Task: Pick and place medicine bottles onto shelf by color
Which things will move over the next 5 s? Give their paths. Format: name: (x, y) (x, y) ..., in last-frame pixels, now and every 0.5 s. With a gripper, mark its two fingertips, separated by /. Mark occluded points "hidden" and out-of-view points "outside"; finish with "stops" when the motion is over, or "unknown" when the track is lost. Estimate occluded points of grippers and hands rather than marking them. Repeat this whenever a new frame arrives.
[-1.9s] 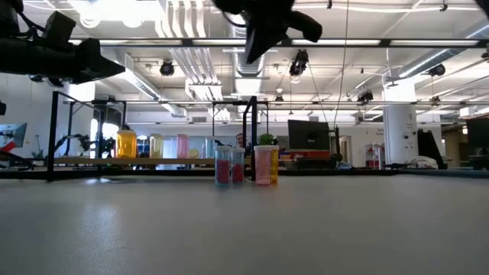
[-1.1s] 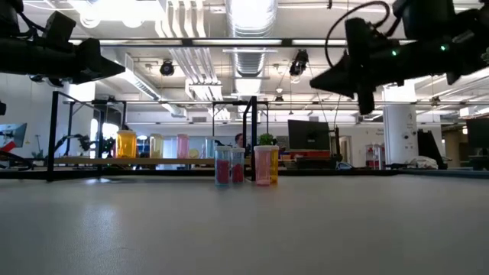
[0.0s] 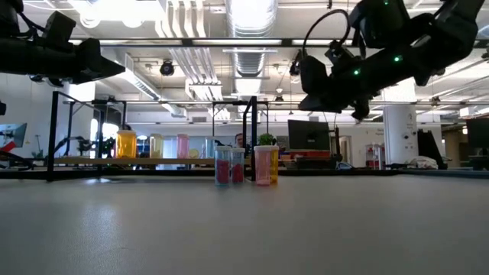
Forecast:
robot's left gripper: (117, 76)/(125, 75) (117, 76)/(125, 75) (117, 76)/(125, 75) (117, 76)/(125, 75) (117, 76)/(125, 75) (117, 76)/(125, 75) (117, 76)/(125, 75) (117, 72)/(125, 69) (132, 65)/(142, 59) (162, 74)/(175, 70) (188, 87)/(201, 84)
robot's right gripper: (302, 107)/(302, 107) (312, 106)/(313, 106) (322, 110)/(322, 110) (337, 115)/(337, 115) (352, 111)/(352, 111) stops

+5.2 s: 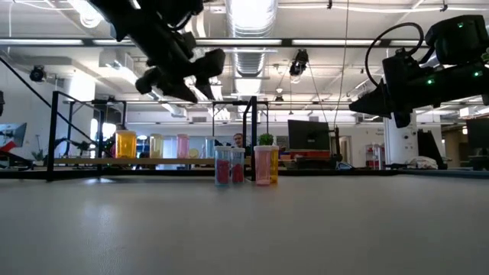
pale yellow medicine bottle: (193, 154) (193, 154) (193, 154) (193, 154) (193, 154) (193, 154) (193, 154) (192, 154) (200, 142) (204, 133) (199, 133)
robot's left gripper: (198, 99)/(211, 97) (190, 128)/(205, 124) (183, 134)/(198, 129) (184, 144)/(199, 140) (185, 152)/(201, 150) (185, 155)/(200, 153) (185, 155)/(197, 154) (187, 155)/(195, 154) (199, 145)/(207, 144) (204, 122)/(212, 122) (197, 125)/(205, 123)

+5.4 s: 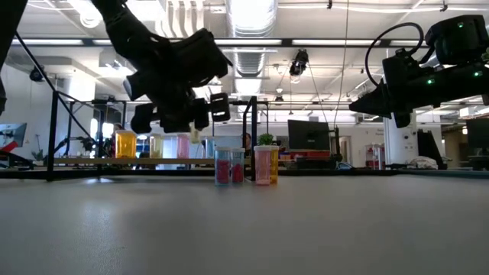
pale yellow medicine bottle: (195, 134) (190, 134) (184, 135) (179, 136) (177, 139) (169, 142) (158, 146) (152, 151) stops
robot's left gripper: (192, 128)/(200, 127) (189, 127)/(197, 127) (181, 126)/(189, 126) (177, 129)/(185, 128) (175, 132)/(183, 131) (171, 134)/(179, 134) (155, 137)/(162, 138) (150, 139)/(158, 140) (148, 140)/(157, 140) (147, 140)/(156, 140) (141, 141)/(155, 141)

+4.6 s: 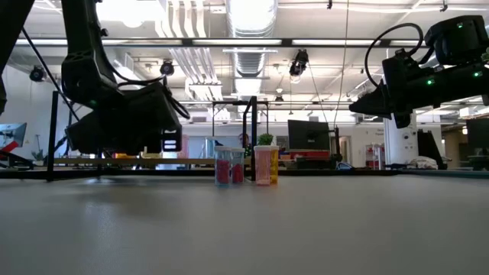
robot's left gripper: (145, 141)/(155, 141) (141, 141)/(155, 141) (146, 131)/(159, 132) (148, 130)/(161, 127) (139, 145)/(153, 141) (140, 151)/(154, 147) (143, 156)/(157, 152) (141, 157)/(154, 154) (140, 159)/(149, 157) stops

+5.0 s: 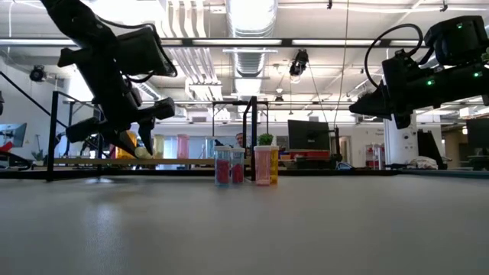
pale yellow medicine bottle: (143, 153) (145, 153) (145, 153) (145, 153) (146, 153) (148, 150) (151, 144) (155, 133) (152, 129) (148, 133) (148, 136)
robot's left gripper: (140, 159)/(149, 156) (138, 156)/(153, 152) (141, 139)/(158, 137) (140, 147)/(157, 145) (141, 155)/(158, 155) (143, 155)/(154, 155) (146, 151)/(155, 152) (161, 122)/(169, 122) (154, 118)/(162, 118) (146, 118)/(154, 117) (147, 123)/(155, 122)

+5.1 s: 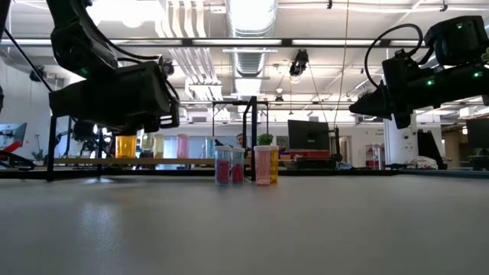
pale yellow medicine bottle: (148, 137) (152, 137) (152, 143) stops
robot's left gripper: (147, 123)/(156, 122) (152, 122)/(160, 120) (151, 132)/(160, 131) (150, 133)/(159, 132) (149, 134)/(159, 132) (149, 134)/(159, 132) (150, 134)/(159, 132) (150, 134)/(159, 132) (147, 134)/(162, 132) (148, 133)/(162, 131) (143, 132)/(167, 129)

